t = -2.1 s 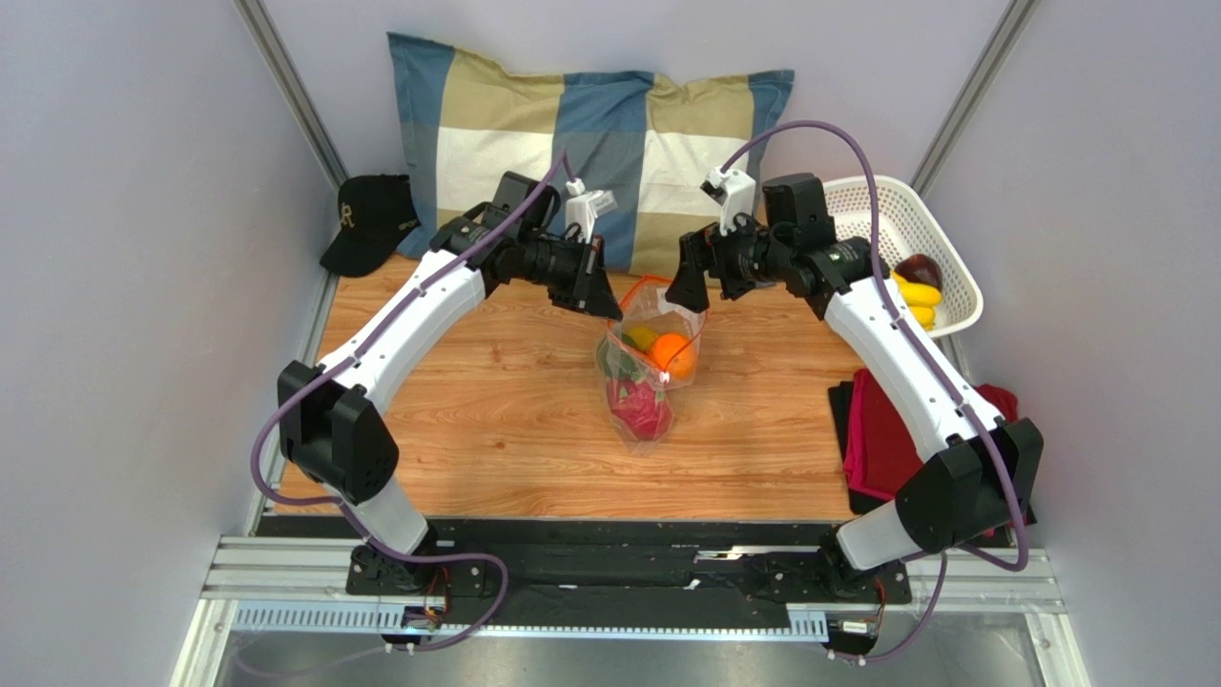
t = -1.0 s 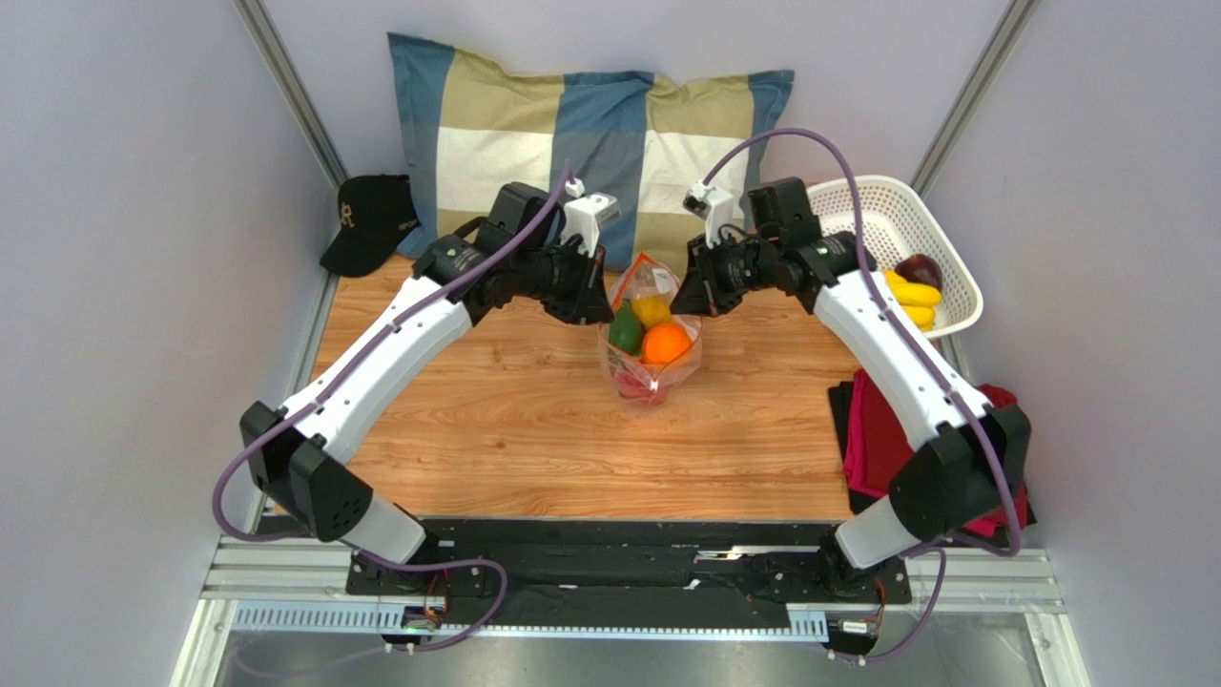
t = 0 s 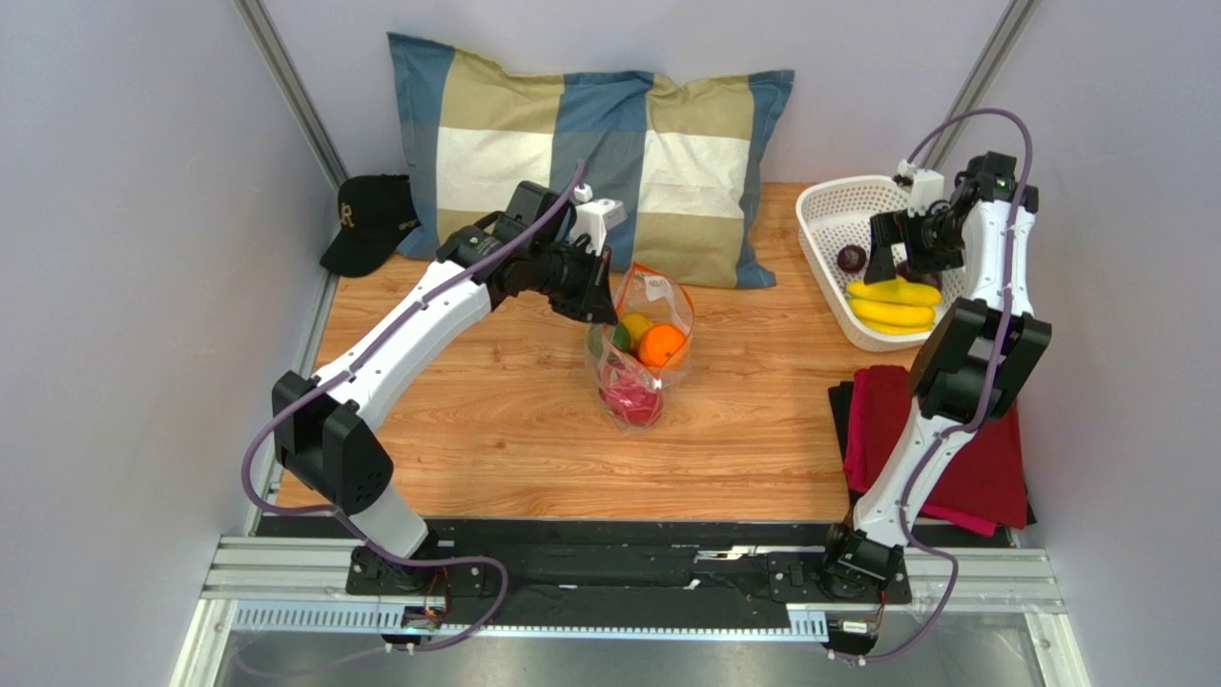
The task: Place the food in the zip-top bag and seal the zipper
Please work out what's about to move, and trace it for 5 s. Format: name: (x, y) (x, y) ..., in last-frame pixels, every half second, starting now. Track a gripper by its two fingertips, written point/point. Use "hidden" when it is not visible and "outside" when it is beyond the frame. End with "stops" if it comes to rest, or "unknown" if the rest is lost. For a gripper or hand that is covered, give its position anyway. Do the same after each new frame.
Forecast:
bunch of yellow bananas: (893, 305) (893, 305) (892, 285) (897, 262) (835, 232) (720, 232) (663, 267) (653, 305) (644, 325) (646, 337) (647, 341)
small dark purple fruit: (851, 258) (851, 258) (829, 238) (821, 231) stops
right gripper: (866, 281)/(900, 279) (878, 309)/(906, 292) (880, 301)/(901, 292) (882, 258)/(899, 258) (832, 201)/(841, 211) (724, 199)/(733, 208) (667, 242)/(674, 252) (651, 278)/(659, 288) (640, 302)/(648, 310) (632, 318)/(641, 325) (648, 326)/(664, 331)

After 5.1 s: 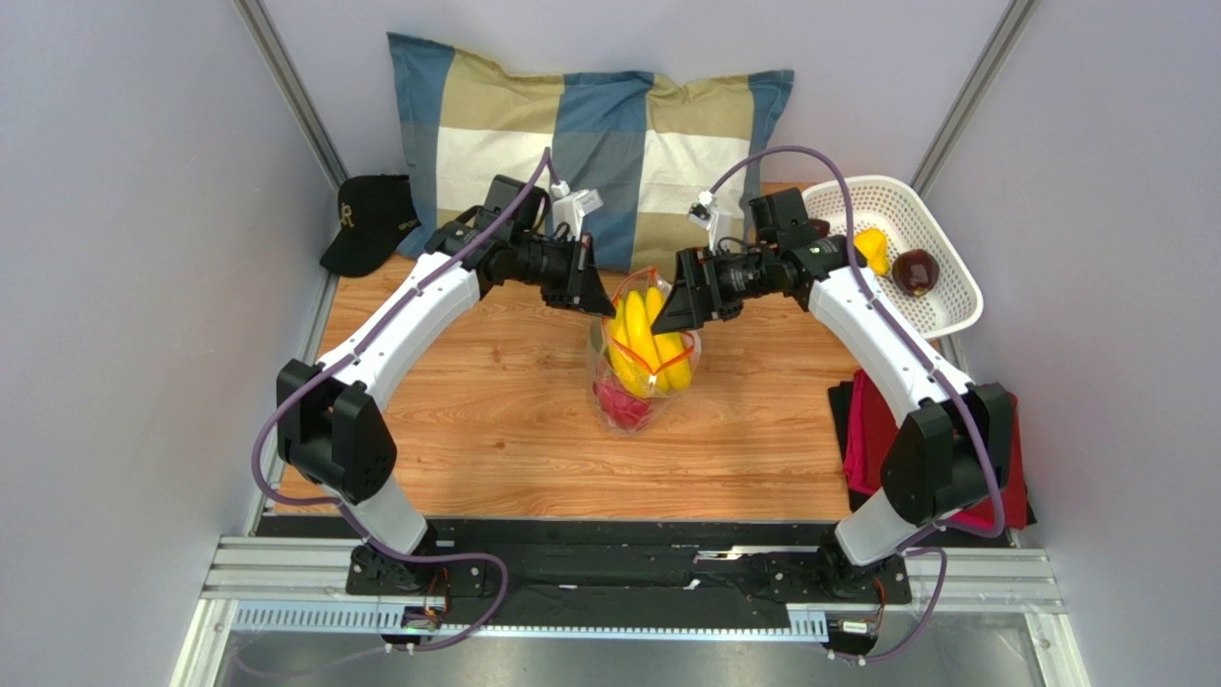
bunch of yellow bananas: (647, 342) (647, 343) (645, 347) (647, 364) (640, 375) (636, 373) stops
orange: hidden hidden hidden (681, 359) (675, 373) (672, 381) stops
left gripper: (610, 317)/(616, 313) (610, 317)/(616, 313) (610, 317)/(616, 313) (605, 320)/(611, 316) (629, 322)/(635, 317) (600, 324)/(607, 320) (597, 354)/(603, 347) (606, 385)/(612, 376) (606, 372)/(608, 362) (615, 397)/(603, 361) (622, 384)/(616, 364)
right gripper: (653, 328)/(672, 332) (679, 331)/(694, 334) (684, 335)/(694, 338) (698, 330)/(703, 336) (669, 338)/(674, 344) (655, 339)/(661, 344) (654, 332)/(660, 338) (655, 327)/(661, 332) (659, 329)/(665, 334) stops

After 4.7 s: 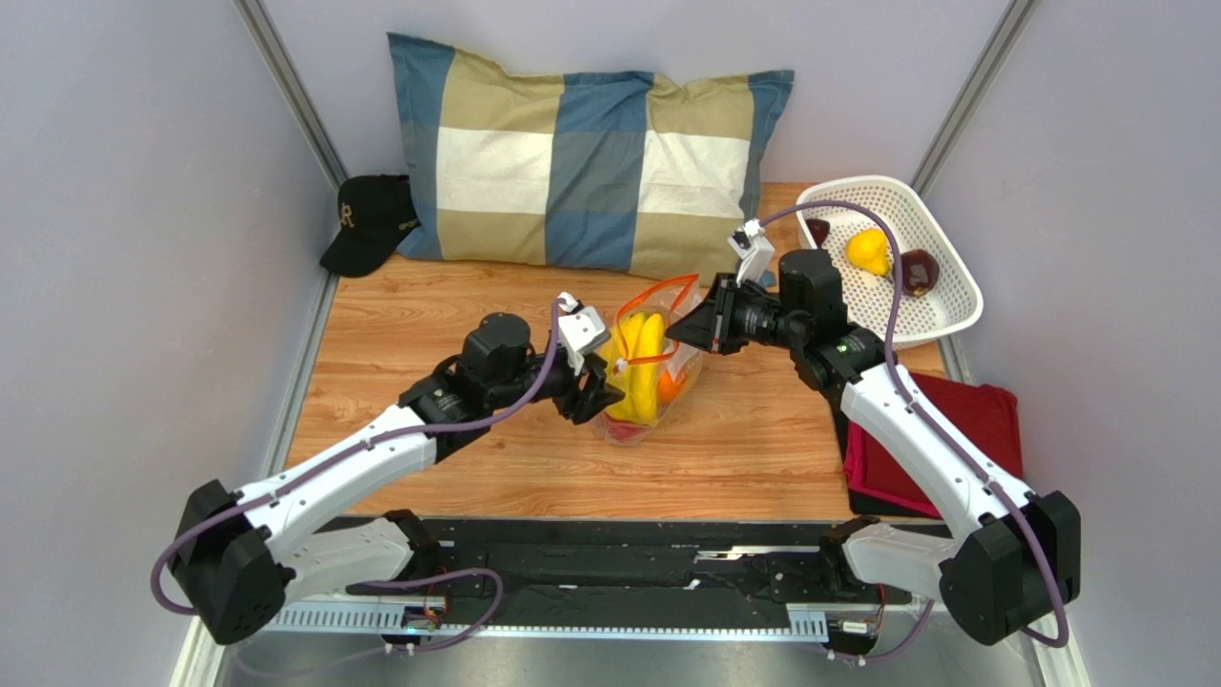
clear zip-top bag with orange zipper: (649, 357) (647, 357) (647, 364) (645, 371) (643, 374) (640, 371) (636, 377) (632, 380) (630, 383) (631, 391) (632, 393)
bunch of yellow bananas: (633, 366) (632, 366) (635, 372) (637, 376) (632, 376) (618, 366) (615, 374) (612, 377) (611, 380) (606, 392) (605, 396)
orange: (666, 382) (666, 382) (670, 385) (669, 390) (664, 390) (648, 384) (646, 389) (642, 391) (642, 394) stops
pink-red dragon fruit: (626, 418) (626, 418) (631, 433) (631, 435) (623, 432) (597, 406) (597, 418) (595, 422) (595, 426) (595, 435) (595, 437)
left gripper: (624, 397)/(610, 363) (620, 372)/(622, 365) (618, 383)/(620, 376) (617, 389)/(618, 379) (603, 389)/(594, 361) (602, 399)/(581, 349) (605, 385)/(587, 338) (604, 368)/(595, 342) (600, 365)/(600, 357) (596, 378)/(596, 370) (593, 383)/(593, 375)
right gripper: (666, 330)/(672, 336) (668, 334)/(673, 340) (698, 311)/(675, 358) (643, 357)/(652, 411) (624, 363)/(630, 370) (612, 335)/(616, 341) (607, 342)/(611, 348) (610, 342)/(610, 356) (614, 331)/(610, 373) (596, 351)/(603, 386) (589, 365)/(597, 388)

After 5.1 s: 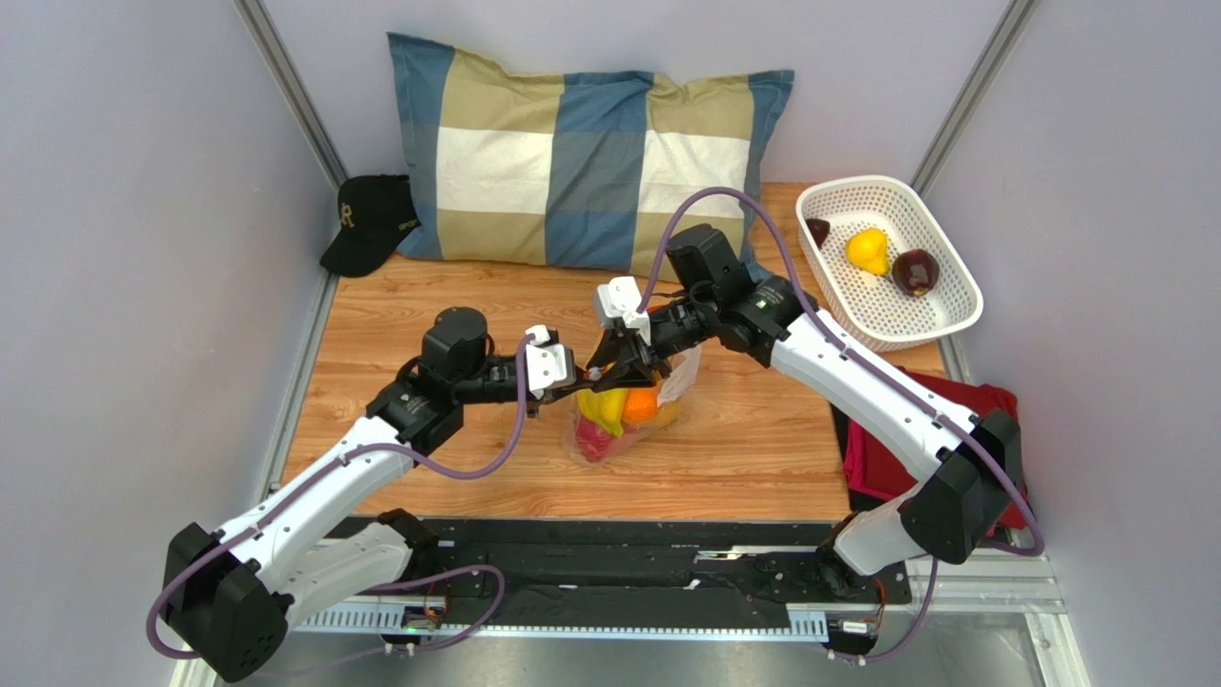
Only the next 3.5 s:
clear zip-top bag with orange zipper: (632, 393) (624, 399) (620, 401) (618, 395) (618, 385) (620, 378) (618, 354) (613, 328)
bunch of yellow bananas: (605, 397) (597, 399) (597, 392) (598, 381) (601, 370) (599, 359) (603, 324) (594, 294)
orange: (639, 403) (630, 405) (622, 406) (614, 401) (606, 393) (603, 388) (601, 353) (603, 308)
pink-red dragon fruit: (595, 437) (586, 443) (574, 438) (569, 427) (574, 416) (573, 410) (576, 394) (582, 359)
yellow lemon: (660, 412) (651, 418) (644, 422) (640, 420) (638, 413) (635, 414) (632, 391) (628, 332)
left gripper: (591, 384)/(591, 376) (584, 385)/(584, 378) (580, 382)/(580, 375) (571, 372)/(570, 365) (559, 359)/(557, 351) (557, 344)/(553, 337) (573, 334)/(553, 291) (520, 278)/(489, 222)
right gripper: (588, 368)/(595, 387) (584, 370)/(590, 378) (617, 356)/(622, 364) (661, 345)/(666, 352) (704, 342)/(708, 348) (719, 347)/(723, 355) (710, 340)/(743, 346) (726, 286)/(760, 302)

